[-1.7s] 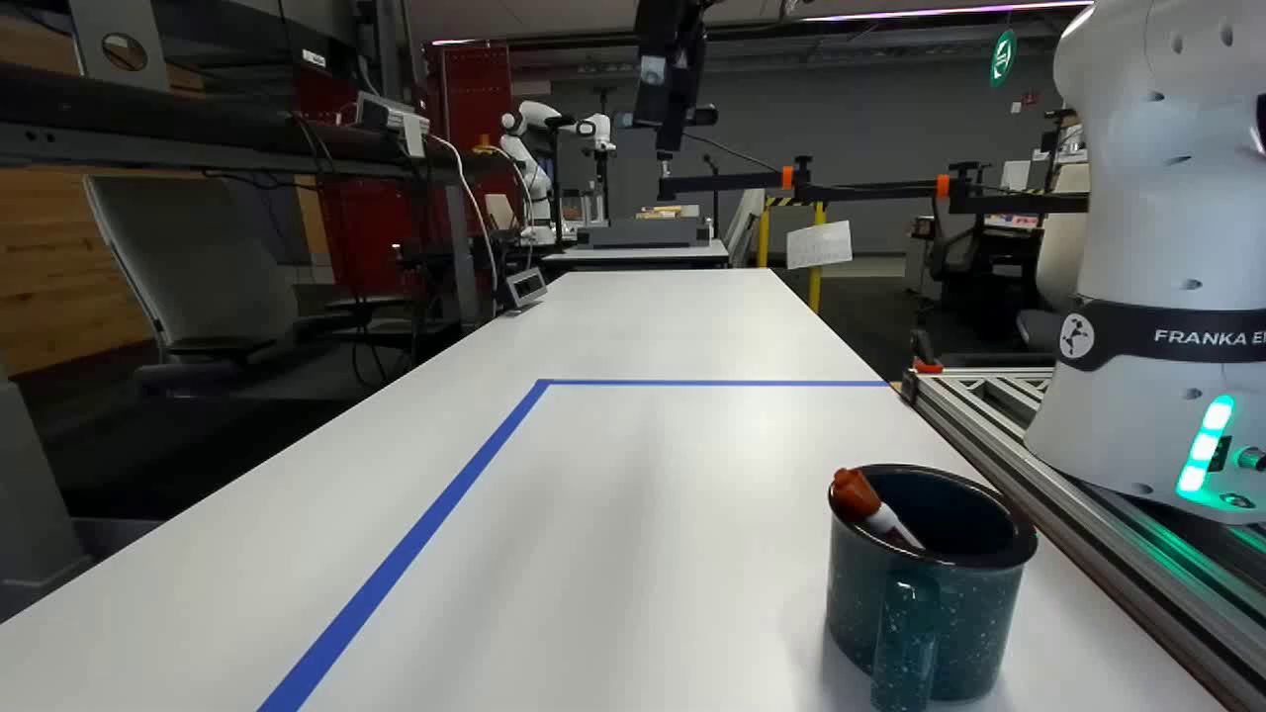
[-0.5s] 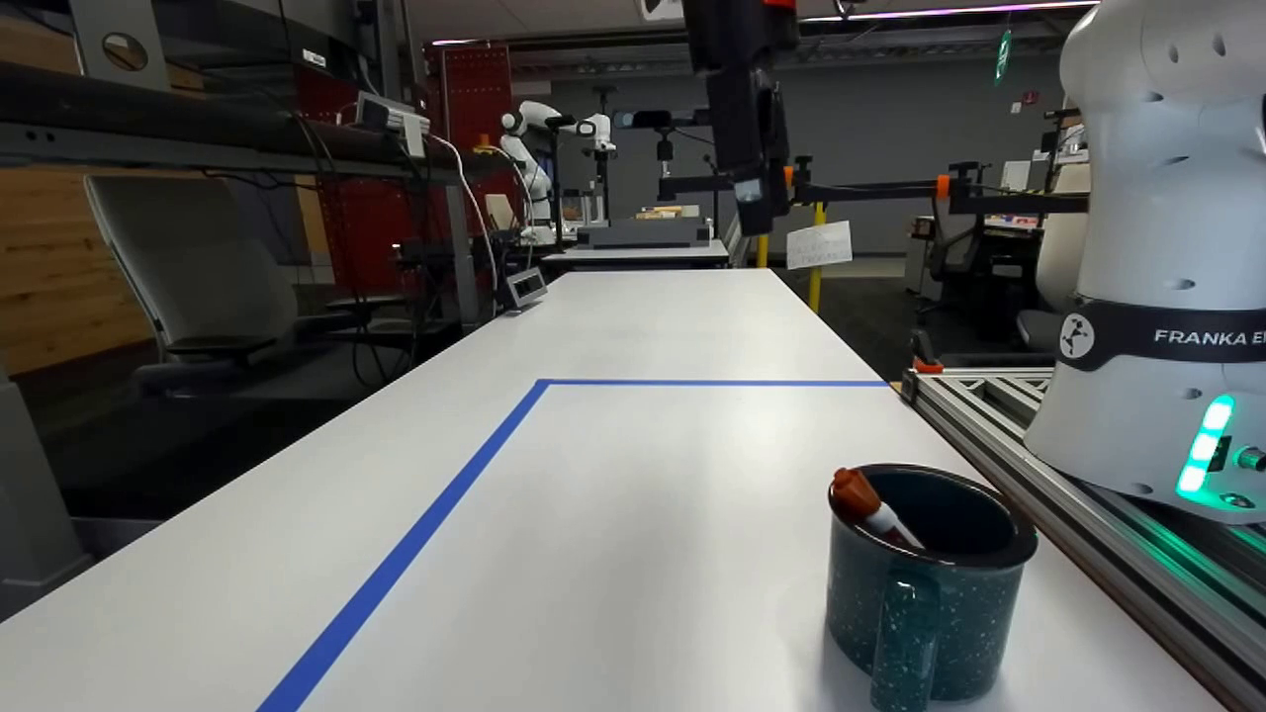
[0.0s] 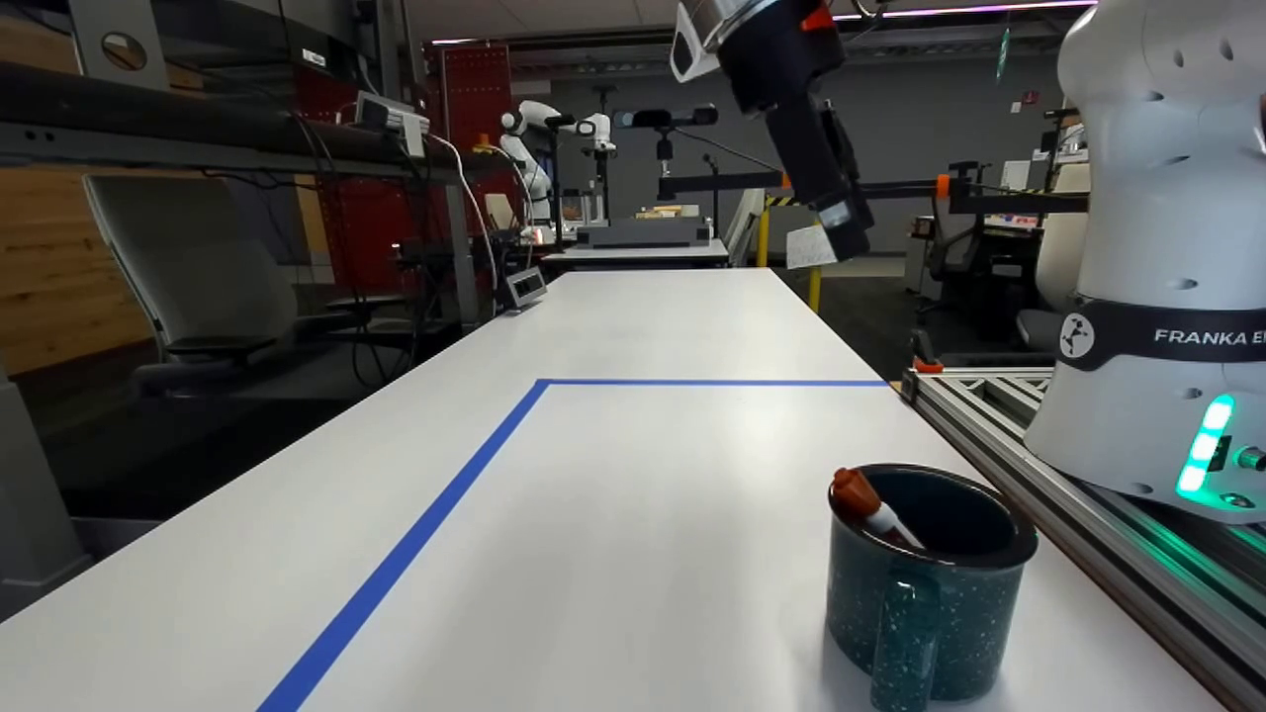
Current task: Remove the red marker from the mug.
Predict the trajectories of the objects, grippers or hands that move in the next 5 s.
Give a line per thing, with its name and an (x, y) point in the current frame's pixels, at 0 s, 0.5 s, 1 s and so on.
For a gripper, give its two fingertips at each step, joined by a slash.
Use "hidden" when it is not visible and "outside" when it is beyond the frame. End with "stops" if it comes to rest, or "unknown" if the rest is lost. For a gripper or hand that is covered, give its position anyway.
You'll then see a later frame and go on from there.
gripper: (857, 232)/(852, 257) (924, 257)/(915, 275) (865, 296)/(829, 306) (863, 301)/(825, 313) (868, 332)/(835, 349) (892, 383)/(884, 401) (899, 434)/(893, 465) (864, 474)/(849, 507) (857, 477)/(839, 512) (852, 474)/(829, 509) (845, 455)/(820, 494)

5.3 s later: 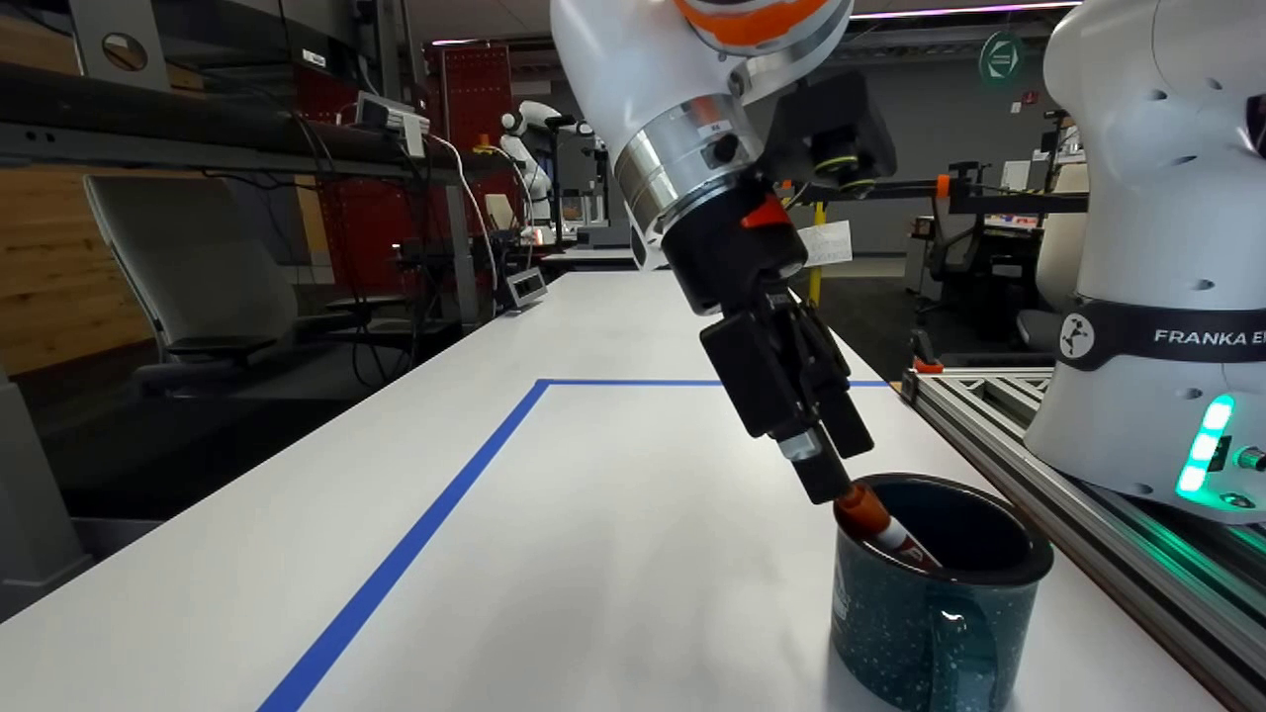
gripper: (855, 452)/(834, 492) (877, 460)/(867, 499) (896, 473)/(892, 506) (896, 472)/(893, 507) (885, 474)/(879, 510) (883, 487)/(880, 517) (883, 498)/(882, 516) (880, 492)/(878, 518) (874, 494)/(871, 518) (866, 500)/(864, 513) (865, 485)/(863, 497)

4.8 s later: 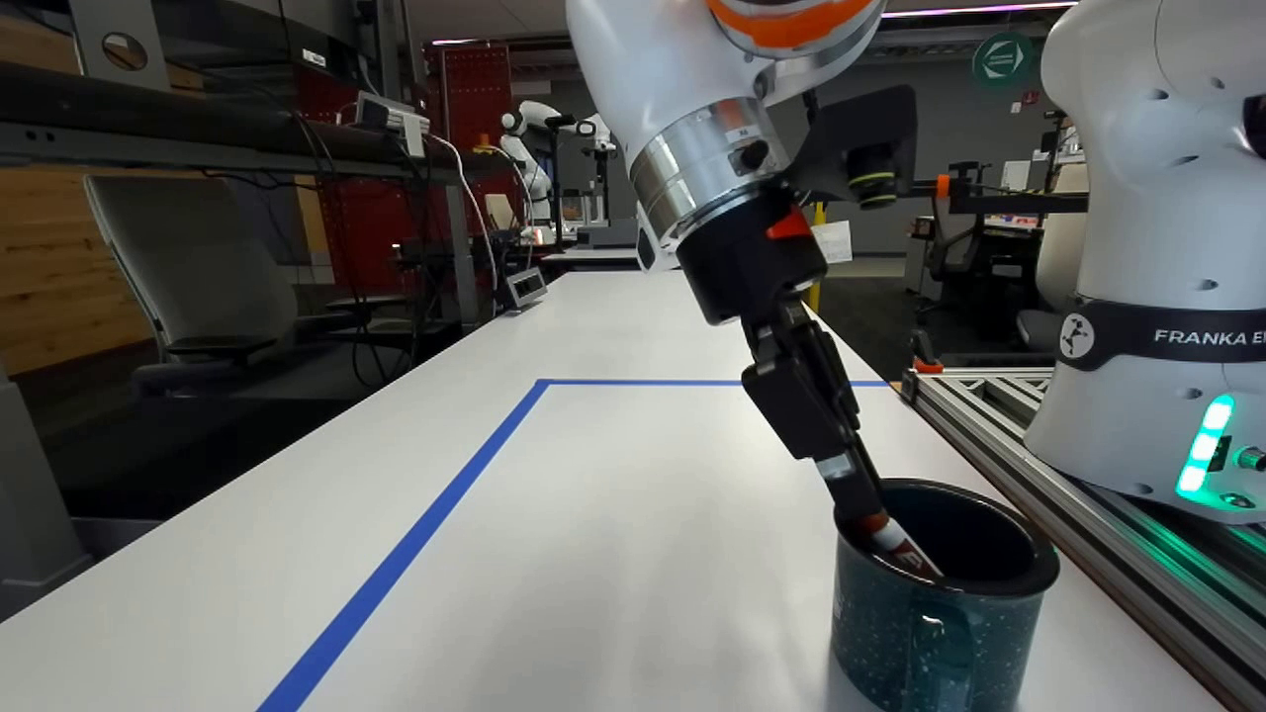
red Expo marker: (920, 566) (927, 527) (923, 485) (867, 444) (767, 438) (686, 523) (693, 579) (685, 589) (668, 591) (654, 595) (649, 599)
gripper: (865, 497)/(863, 510) (877, 444)/(875, 455) (872, 399)/(867, 409) (807, 369)/(794, 379) (729, 355)/(709, 365) (651, 436)/(627, 443) (664, 505)/(644, 511) (647, 531)/(630, 538) (627, 522)/(595, 538) (642, 475)/(591, 514) (639, 459)/(604, 502)

